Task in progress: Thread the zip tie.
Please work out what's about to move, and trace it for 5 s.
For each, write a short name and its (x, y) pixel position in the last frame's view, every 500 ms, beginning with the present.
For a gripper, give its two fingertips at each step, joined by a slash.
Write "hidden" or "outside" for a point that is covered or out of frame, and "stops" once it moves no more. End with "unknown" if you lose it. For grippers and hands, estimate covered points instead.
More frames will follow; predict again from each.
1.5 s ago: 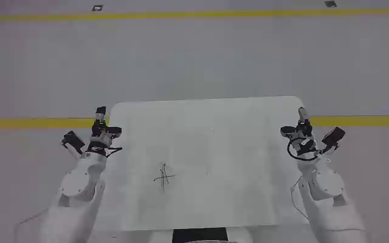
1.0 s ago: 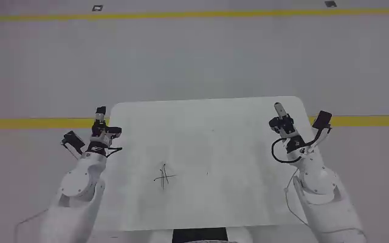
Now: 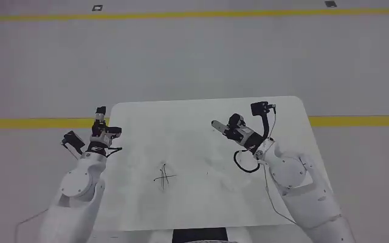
robot's right gripper: (211, 123)/(231, 119) (184, 137)/(208, 120) (166, 161)/(189, 135) (163, 176)/(183, 146) (161, 184)/(178, 152) (154, 183)/(177, 155) (149, 187)/(174, 160) (152, 185)/(180, 163) (149, 185)/(177, 163) (143, 188)/(171, 164) (140, 192)/(169, 169)

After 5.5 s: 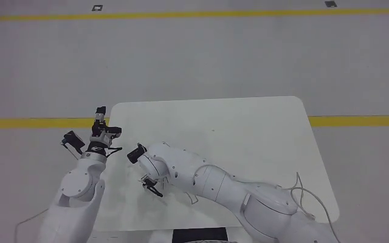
robot's right gripper: (142, 190)/(170, 168) (149, 183)/(165, 170) (155, 181)/(162, 175) (158, 182)/(164, 177) (159, 182)/(165, 177) (161, 181)/(165, 177) (162, 178)/(162, 177) (161, 181)/(165, 177) (161, 183)/(165, 179) stops

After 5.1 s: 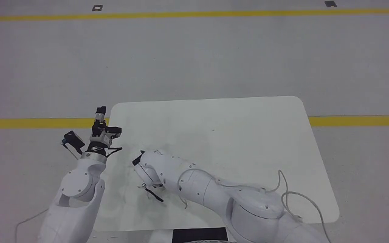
black zip tie: (162, 178) (155, 181) (150, 183) (150, 184) (150, 186) (150, 187) (150, 186) stops
robot's right gripper: (163, 183)/(165, 182) (163, 179)/(164, 179) (163, 175)/(164, 174) (164, 176)/(164, 175) (162, 179)/(165, 177) (163, 182)/(165, 180) (162, 182)/(166, 178) (162, 179)/(165, 176) (164, 179)/(169, 174) (166, 180)/(169, 177) (166, 176)/(167, 176)

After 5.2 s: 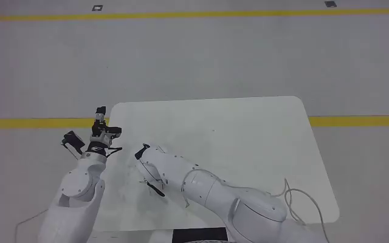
black zip tie: (150, 183) (150, 182) (149, 181) (148, 181) (150, 178) (150, 171) (150, 168) (150, 165) (150, 163) (154, 158) (160, 151)
robot's right gripper: (166, 175)/(166, 175) (169, 170)/(169, 170) (168, 167)/(168, 167) (167, 168)/(168, 168) (158, 171)/(158, 171) (150, 176)/(151, 176) (150, 175)/(150, 174) (149, 170)/(149, 170) (149, 166)/(149, 166) (154, 160)/(154, 160) (159, 154)/(159, 154)

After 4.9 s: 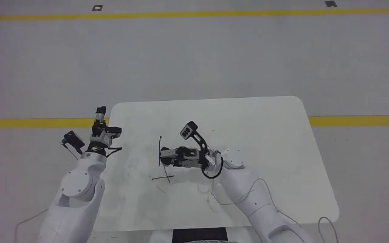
black zip tie: (160, 151) (160, 152) (156, 144) (154, 136) (157, 132) (160, 129) (163, 124) (163, 122) (161, 125) stops
robot's left gripper: (116, 128)/(102, 107) (116, 128)/(102, 107) (117, 129)/(106, 108) (118, 128)/(110, 108) (114, 127)/(125, 122) (104, 120)/(131, 126) (117, 126)/(149, 149) (120, 124)/(149, 150) (124, 125)/(150, 152) (128, 125)/(151, 154) (134, 126)/(155, 156)
robot's right gripper: (159, 154)/(159, 154) (160, 155)/(160, 156) (153, 144)/(153, 145) (151, 141)/(151, 142) (154, 135)/(154, 135) (157, 132)/(157, 132) (160, 125)/(160, 125) (161, 124)/(161, 124) (158, 126)/(158, 127) (157, 129)/(157, 130) (158, 130)/(158, 131)

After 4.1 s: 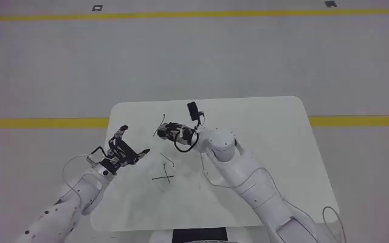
black zip tie: (160, 125) (160, 126) (161, 128) (161, 129) (157, 131) (156, 133) (154, 135) (153, 136) stops
robot's left gripper: (123, 124)/(150, 151) (128, 125)/(151, 154) (135, 126)/(155, 156) (144, 134)/(153, 149) (148, 137)/(154, 150) (149, 138)/(153, 147) (149, 140)/(152, 144) (150, 142)/(151, 143) (150, 141)/(151, 143) (150, 141)/(150, 141) (148, 140)/(149, 140)
robot's right gripper: (157, 127)/(158, 128) (157, 129)/(157, 130) (158, 130)/(158, 131) (158, 131)/(158, 131) (155, 133)/(156, 133) (153, 135)/(153, 135) (152, 137)/(153, 137) (151, 138)/(151, 138) (151, 139)/(151, 139) (151, 140)/(151, 140) (155, 125)/(165, 143)

